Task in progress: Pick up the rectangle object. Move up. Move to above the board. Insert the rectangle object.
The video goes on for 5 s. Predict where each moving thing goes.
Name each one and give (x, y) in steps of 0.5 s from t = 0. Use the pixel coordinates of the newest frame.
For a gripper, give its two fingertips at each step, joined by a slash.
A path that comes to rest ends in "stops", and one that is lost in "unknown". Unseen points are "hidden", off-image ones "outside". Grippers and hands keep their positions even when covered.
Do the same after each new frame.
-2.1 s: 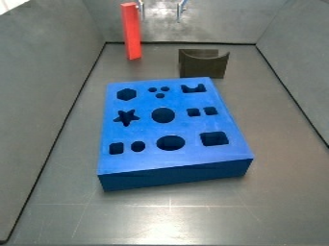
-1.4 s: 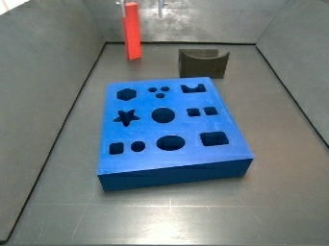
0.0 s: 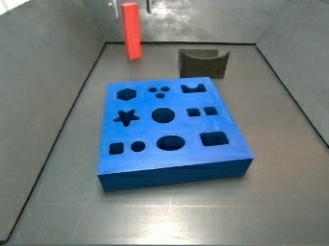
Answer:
gripper: (149, 14)/(120, 18) (139, 19)/(123, 22) (136, 20)/(124, 22) stops

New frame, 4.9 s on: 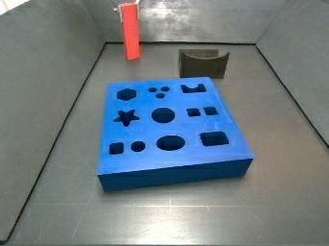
red rectangular block: (131, 31) (124, 22) (119, 6) (115, 3) (111, 0) hidden hidden (128, 0) (148, 2) (167, 13) (204, 40)
gripper: (136, 20)/(124, 21) (131, 8)/(118, 9) outside outside outside outside outside outside outside outside (224, 2)/(191, 5)

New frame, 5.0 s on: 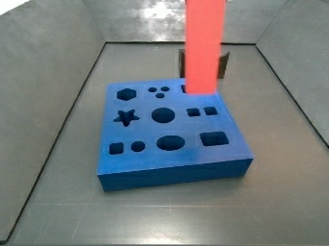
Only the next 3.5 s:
red rectangular block: (204, 40) (208, 60) (220, 65) (218, 74) (216, 82) (215, 89) (215, 94) (205, 100)
blue board with shaped holes: (171, 131) (171, 131) (171, 131) (171, 131) (171, 131) (171, 131) (169, 131) (160, 127)
gripper: (224, 2)/(191, 5) (224, 36)/(193, 40) (235, 46)/(205, 53) (236, 60)/(207, 67) (230, 70)/(202, 76) (229, 73)/(200, 79) (232, 77)/(204, 82) (216, 91)/(190, 96)

